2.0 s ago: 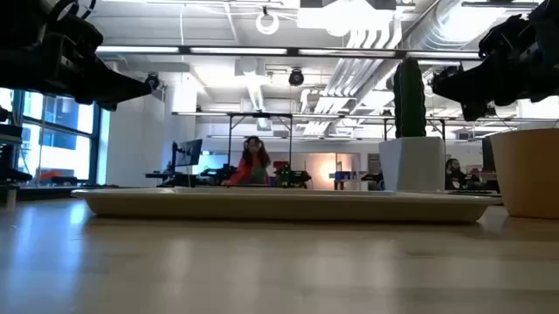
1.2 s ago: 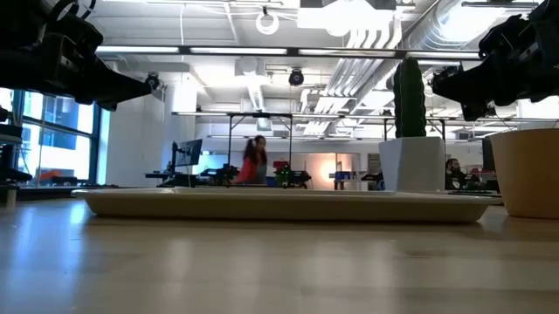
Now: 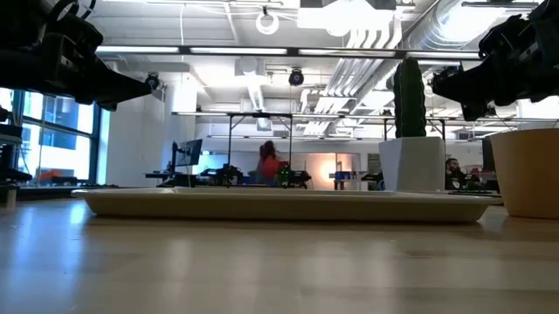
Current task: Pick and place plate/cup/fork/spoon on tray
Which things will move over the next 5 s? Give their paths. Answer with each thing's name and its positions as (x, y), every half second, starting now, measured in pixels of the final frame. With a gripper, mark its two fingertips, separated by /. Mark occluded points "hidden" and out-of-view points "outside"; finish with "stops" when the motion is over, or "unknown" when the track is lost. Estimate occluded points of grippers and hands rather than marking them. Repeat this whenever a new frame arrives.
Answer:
robot's left gripper: (151, 91)/(151, 91) (151, 91)/(151, 91) (151, 91)/(151, 91) (151, 91)/(151, 91) (155, 78)/(155, 78) (138, 2)/(138, 2) outside (157, 10)/(157, 9) (207, 20)/(207, 20) (222, 16)/(222, 16) (217, 33)/(217, 33)
robot's right gripper: (435, 88)/(433, 90) (435, 88)/(433, 90) (435, 88)/(433, 90) (431, 70)/(429, 73) (430, 62)/(431, 65) (433, 67)/(434, 71) (436, 72)/(437, 75) (420, 84)/(421, 88) (398, 50)/(398, 55) (373, 74)/(374, 77) (361, 71)/(363, 75)

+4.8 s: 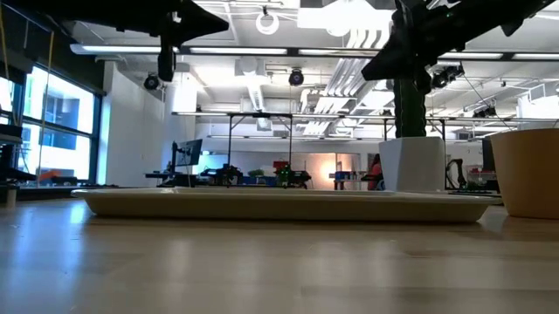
robot's left gripper: (229, 26)/(229, 26) (201, 16)/(201, 15) (168, 48)/(168, 48) (151, 55)/(151, 55) (154, 29)/(154, 29) outside (122, 26)/(122, 25) (114, 30)/(114, 30) (107, 45)/(107, 45) (106, 48)/(106, 48) (105, 50)/(105, 49)
robot's right gripper: (361, 74)/(362, 77) (345, 53)/(346, 58) (219, 41)/(222, 46) (119, 55)/(139, 71) (60, 62)/(94, 87) outside/(50, 123) outside/(41, 180) outside outside outside/(11, 242) outside

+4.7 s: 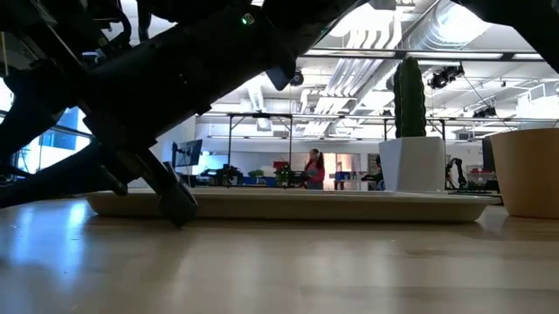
orange plate: hidden hidden hidden (19, 202) (42, 177) (58, 160) (72, 152) (87, 147) (96, 149) (119, 151) (103, 157)
robot's left gripper: (105, 50)/(105, 49) (105, 50)/(105, 49) (100, 48)/(99, 48) (102, 27)/(102, 26) outside outside outside outside outside outside outside
robot's right gripper: outside/(5, 240) outside outside outside (92, 157)/(92, 157) (121, 117)/(121, 117) (134, 112)/(134, 112) (173, 90)/(173, 90) (183, 90)/(183, 90) (201, 59)/(202, 59) (178, 80)/(178, 80)

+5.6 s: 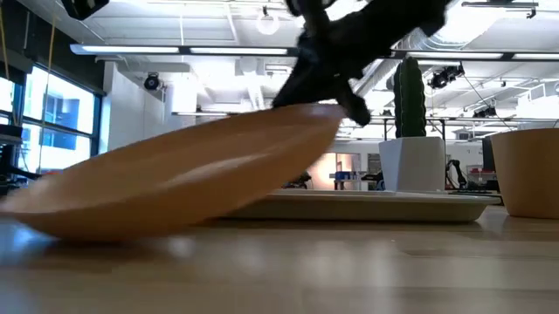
orange plate: (175, 174) (226, 163) (249, 161) (249, 162) (258, 170) (272, 183) (287, 188) stops
robot's left gripper: outside outside outside (183, 18)/(183, 18) (188, 27)/(188, 27) (194, 41)/(194, 41) (192, 49)/(192, 49) (205, 47)/(205, 47) (258, 29)/(258, 29) (264, 33)/(266, 31) (254, 57)/(258, 52)
robot's right gripper: (272, 106)/(272, 106) (339, 108)/(340, 108) (354, 143)/(358, 146) (318, 170)/(335, 185) (336, 190)/(340, 193) (334, 189)/(335, 189) (340, 182)/(341, 182) (348, 133)/(357, 139) (443, 110)/(446, 116) (487, 95)/(490, 103) (527, 58)/(528, 71)

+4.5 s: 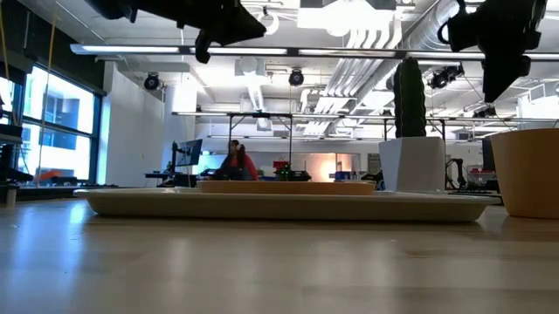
orange cup: (531, 173) (531, 173) (531, 173) (531, 173) (530, 173) (512, 164) (466, 141) (424, 137) (388, 162) (373, 172) (374, 172)
robot's left gripper: (264, 33)/(266, 31) (254, 57)/(258, 52) (243, 73)/(247, 70) (240, 75)/(244, 72) (235, 83)/(239, 81) (232, 82)/(235, 81) (224, 79)/(228, 79) (223, 77)/(227, 76) (220, 83)/(225, 82) stops
robot's right gripper: (487, 95)/(490, 103) (527, 58)/(528, 71) (546, 79)/(551, 86) (524, 126)/(533, 129) (509, 144)/(518, 146) (511, 156)/(514, 156) (503, 130)/(503, 130) (430, 119)/(430, 119) (391, 155)/(391, 155) (383, 161)/(388, 161) (378, 141)/(389, 142)

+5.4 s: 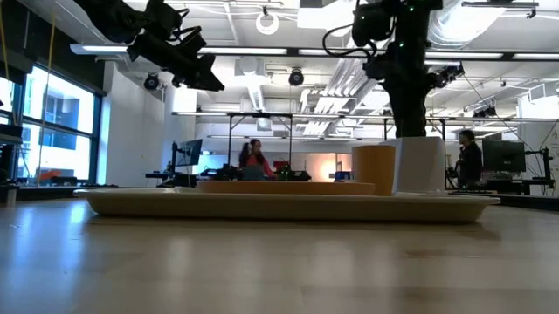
metal fork: hidden hidden hidden hidden hidden hidden hidden (494, 122) (397, 120) (348, 92) (340, 74)
robot's left gripper: (219, 89)/(223, 88) (241, 59)/(245, 54) (261, 36)/(266, 27) (258, 20)/(263, 8) (252, 14)/(258, 2) (253, 14)/(259, 2) (259, 2)/outside outside outside (311, 19)/(318, 8) (308, 33)/(320, 19)
robot's right gripper: (397, 122)/(406, 123) (458, 96)/(458, 97) (496, 66)/(485, 72) outside outside outside outside (518, 141)/(518, 141) (379, 110)/(379, 110) (339, 83)/(339, 83) (329, 61)/(329, 61)

